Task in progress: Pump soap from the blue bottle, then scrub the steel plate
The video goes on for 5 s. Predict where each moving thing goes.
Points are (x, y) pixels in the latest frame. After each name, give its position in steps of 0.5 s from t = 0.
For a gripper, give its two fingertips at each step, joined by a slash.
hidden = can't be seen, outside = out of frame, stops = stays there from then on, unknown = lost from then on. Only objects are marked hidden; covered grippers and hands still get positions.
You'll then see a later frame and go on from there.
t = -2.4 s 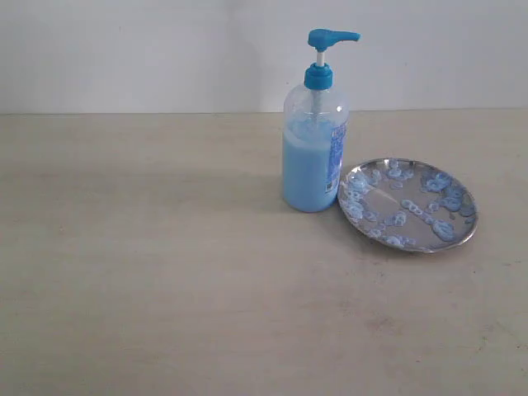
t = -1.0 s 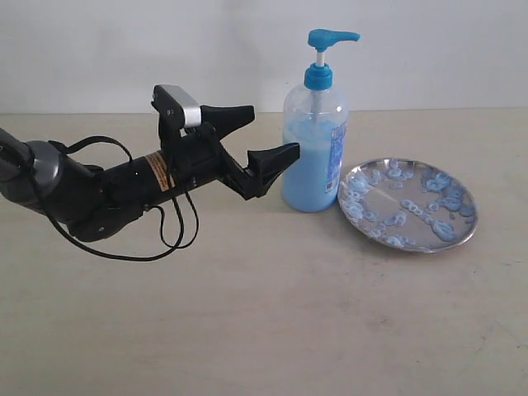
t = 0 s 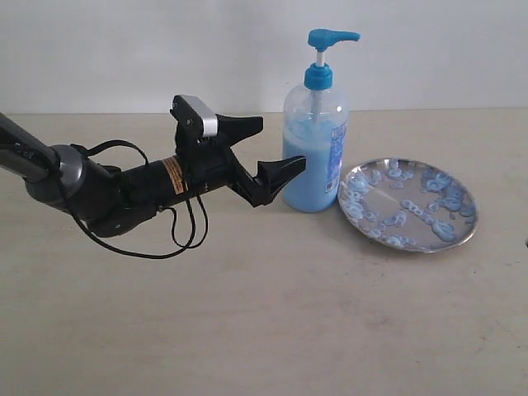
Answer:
blue soap pump bottle: (315, 136) (315, 136) (315, 136) (300, 143) (304, 138) (318, 138) (326, 138) (330, 137) (329, 136) (326, 134) (321, 134)
robot's left gripper: (266, 125)/(305, 162) (267, 123)/(305, 164) (290, 105)/(329, 152) (302, 103)/(342, 151) (302, 122)/(336, 158) (315, 124)/(343, 168) (324, 117)/(352, 161) (324, 118)/(355, 159) (328, 114)/(360, 156) (326, 114)/(359, 153) (322, 112)/(356, 150)
robot's right gripper: outside (411, 91)/(412, 91) (350, 122)/(350, 122) (315, 134)/(315, 134) (359, 94)/(359, 94) (419, 34)/(419, 34) outside (385, 2)/(385, 2) (374, 30)/(374, 30) (367, 42)/(367, 42) (352, 51)/(352, 51)

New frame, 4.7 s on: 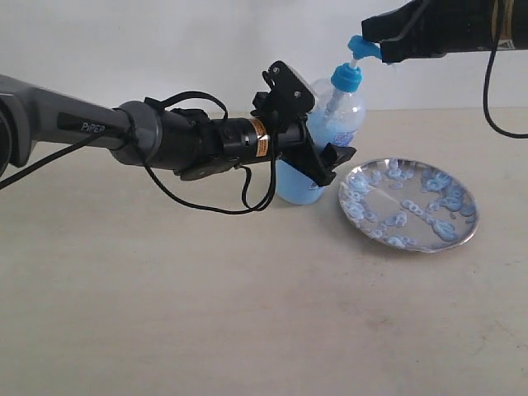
blue soap pump bottle: (324, 134) (320, 135) (315, 136) stops
robot's left gripper: (323, 113)/(357, 152) (321, 110)/(359, 142) (309, 110)/(351, 131) (300, 96)/(354, 121) (271, 25)/(334, 63) outside outside outside outside outside outside
robot's right gripper: (355, 51)/(355, 51) (364, 37)/(364, 37) outside outside outside outside outside outside (416, 180)/(416, 180) (426, 178)/(426, 178) (453, 186)/(453, 186)

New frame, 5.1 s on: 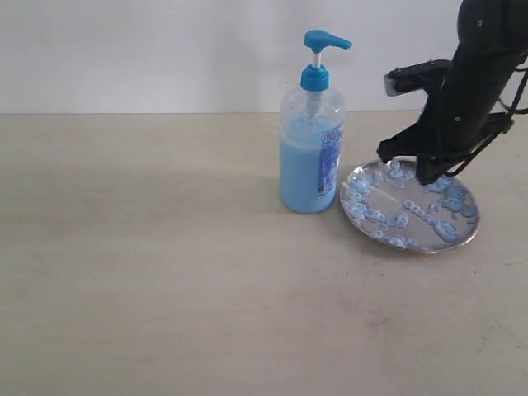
robot's right gripper: (421, 178)/(421, 178) (401, 176)/(401, 176) (408, 209)/(408, 209) outside outside outside outside stops

